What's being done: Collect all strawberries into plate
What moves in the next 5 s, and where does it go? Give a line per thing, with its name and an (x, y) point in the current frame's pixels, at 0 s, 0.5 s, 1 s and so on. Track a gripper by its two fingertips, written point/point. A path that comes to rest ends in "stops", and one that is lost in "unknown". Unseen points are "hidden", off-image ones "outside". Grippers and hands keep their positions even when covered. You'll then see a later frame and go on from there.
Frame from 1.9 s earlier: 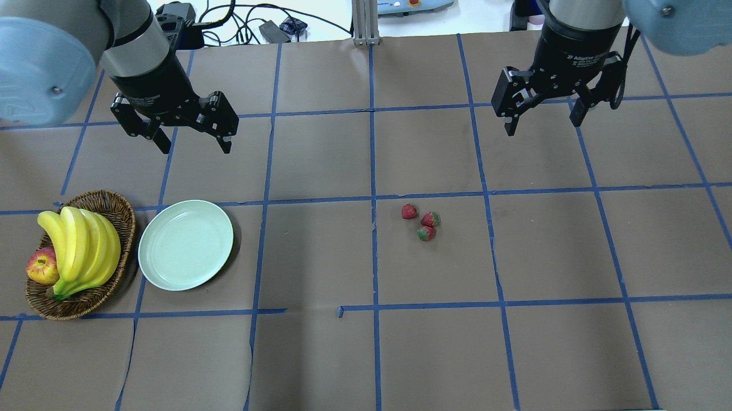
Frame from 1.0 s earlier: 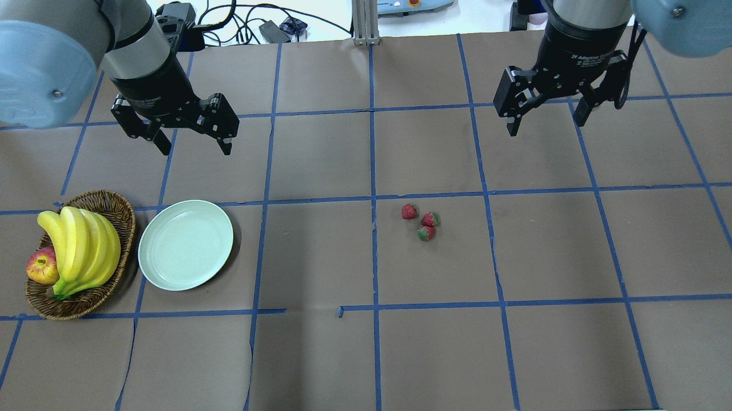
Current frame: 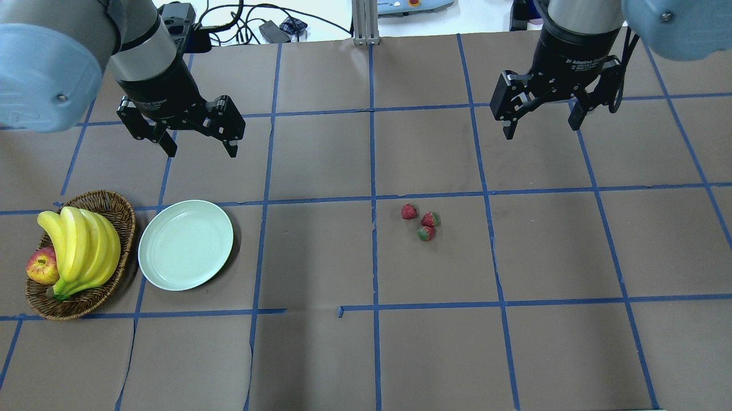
red strawberry: (409, 211) (409, 211) (409, 211) (409, 211) (409, 211) (409, 211) (409, 211) (409, 211) (409, 211) (406, 208) (396, 194)
robot's left gripper: (177, 154)/(233, 153) (180, 156)/(235, 156) (182, 158)/(237, 158) (184, 165)/(238, 165) (186, 170)/(240, 170) (189, 173)/(242, 173) (190, 175)/(243, 175) (191, 175)/(243, 175) (190, 174)/(243, 174) (190, 170)/(242, 170) (189, 167)/(242, 167)
robot's right gripper: (510, 135)/(569, 127) (501, 139)/(559, 131) (456, 153)/(506, 141) (418, 173)/(460, 162) (396, 187)/(428, 182) (394, 200)/(425, 196) (394, 208)/(424, 203) (396, 214)/(424, 208) (399, 215)/(421, 211) (402, 211)/(416, 209) (395, 196)/(409, 193)

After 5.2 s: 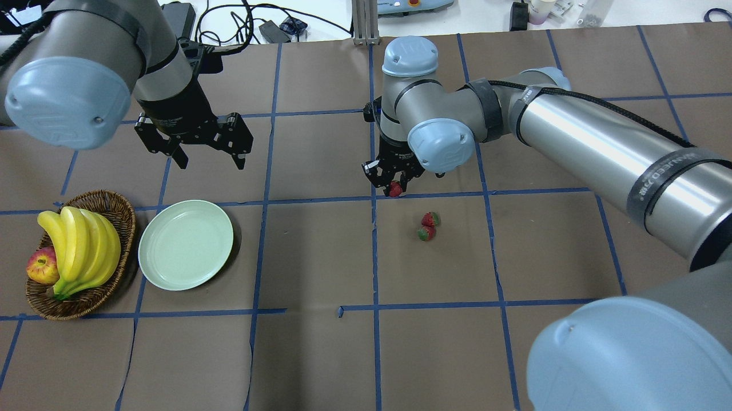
red strawberry: (393, 190) (366, 198) (351, 212) (345, 221) (346, 225) stops
robot's left gripper: (188, 165)/(241, 165) (190, 164)/(242, 164) (190, 165)/(242, 164) (190, 165)/(242, 164) (190, 164)/(242, 164) (191, 164)/(243, 164) (201, 166)/(253, 167) (208, 168)/(260, 170) stops
robot's right gripper: (388, 193)/(402, 189) (361, 200)/(376, 197) (342, 217)/(356, 214) (341, 228)/(355, 225) (331, 223)/(362, 216) (351, 189)/(393, 181) (401, 181)/(445, 178) (413, 205)/(455, 202) (416, 216)/(454, 212) (423, 223)/(445, 220) (425, 217)/(440, 215)

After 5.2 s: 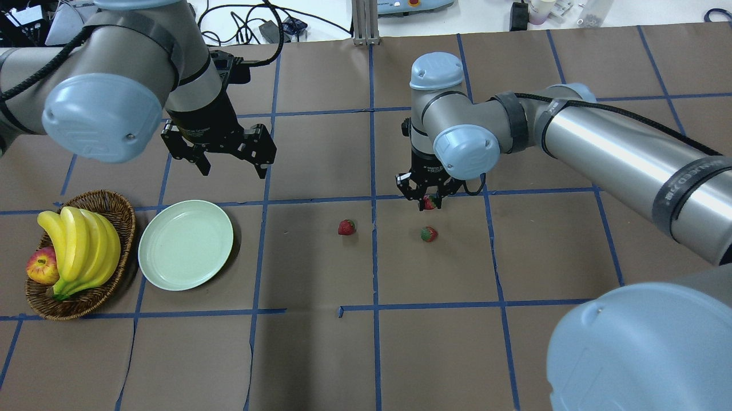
red strawberry: (430, 203) (394, 199) (357, 195) (338, 205) (324, 219) (310, 233) stops
robot's left gripper: (210, 172)/(262, 174) (208, 170)/(260, 173) (197, 168)/(249, 170) (176, 164)/(228, 166) (175, 166)/(226, 167) (176, 167)/(227, 168) (177, 171)/(227, 172) (177, 171)/(227, 173) (178, 172)/(229, 173) (182, 177)/(232, 178) (186, 186)/(236, 188)
robot's right gripper: (423, 206)/(438, 204) (403, 180)/(418, 178) (352, 193)/(368, 191) (318, 216)/(335, 214) (305, 233)/(320, 230) (305, 238)/(320, 234) (294, 238)/(333, 229) (318, 211)/(361, 201) (379, 200)/(421, 192) (408, 230)/(449, 221) (413, 241)/(450, 232)

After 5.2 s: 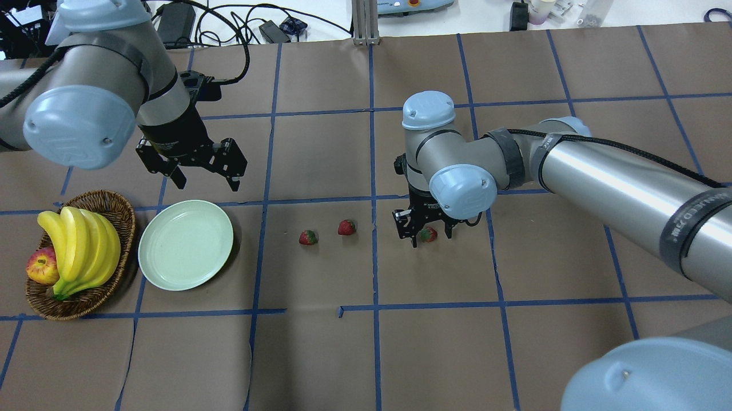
red strawberry: (429, 234) hidden hidden hidden hidden hidden hidden hidden (325, 222) stops
robot's left gripper: (186, 186)/(235, 188) (185, 185)/(235, 186) (185, 184)/(234, 186) (184, 183)/(233, 185) (183, 178)/(232, 180) (183, 174)/(232, 175) (184, 175)/(233, 176) (185, 177)/(234, 178) (185, 177)/(234, 178) (188, 173)/(237, 174) (196, 176)/(244, 175)
robot's right gripper: (416, 243)/(449, 234) (425, 243)/(438, 239) (429, 238)/(440, 234) (425, 213)/(437, 209) (387, 188)/(399, 185) (340, 201)/(352, 197) (320, 220)/(332, 215) (322, 229)/(333, 224) (317, 229)/(339, 218) (316, 203)/(356, 185) (400, 159)/(447, 146)

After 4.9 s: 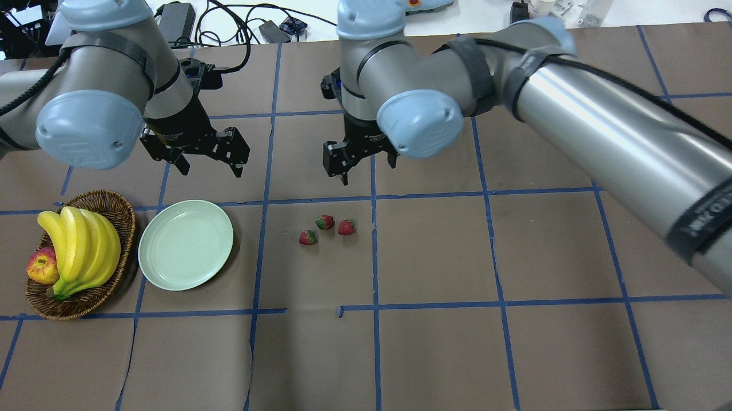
red strawberry: (308, 237) (308, 237) (308, 237) (308, 237) (308, 237) (308, 237) (308, 237) (308, 237) (302, 231) (256, 228) (208, 227)
robot's left gripper: (192, 173)/(241, 174) (212, 185)/(260, 175) (253, 206)/(292, 185) (271, 228)/(300, 199) (282, 241)/(304, 212) (290, 248)/(310, 221) (296, 254)/(316, 228) (305, 250)/(315, 235) (301, 241)/(309, 230) (261, 233)/(274, 225) (201, 232)/(217, 229)
robot's right gripper: (373, 170)/(418, 156) (454, 143)/(507, 131) (465, 148)/(518, 137) (465, 151)/(518, 140) (465, 159)/(518, 149) (472, 166)/(525, 153) (477, 166)/(529, 152) stops

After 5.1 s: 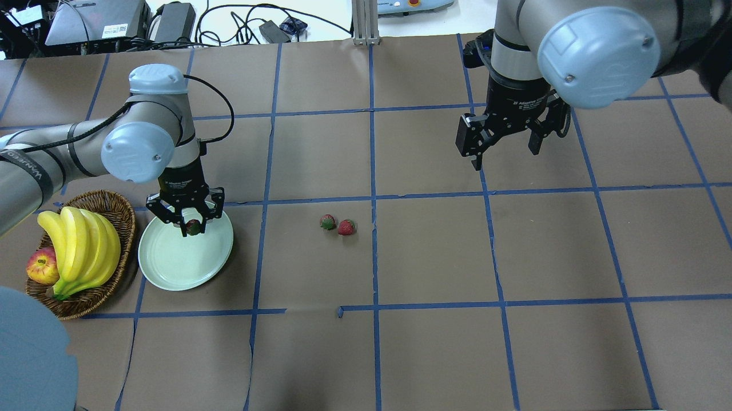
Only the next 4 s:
red strawberry: (193, 226) (210, 239) stops
red strawberry: (328, 223) (328, 223) (328, 223) (328, 223) (328, 223) (328, 223) (325, 225) (290, 219) (250, 213)
robot's left gripper: (188, 234)/(204, 232) (168, 234)/(206, 230) (201, 217)/(243, 207) (246, 202)/(285, 189) (292, 210)/(330, 196) (307, 226)/(342, 215) (312, 231)/(337, 223) (316, 227)/(329, 223) (250, 218)/(264, 217)

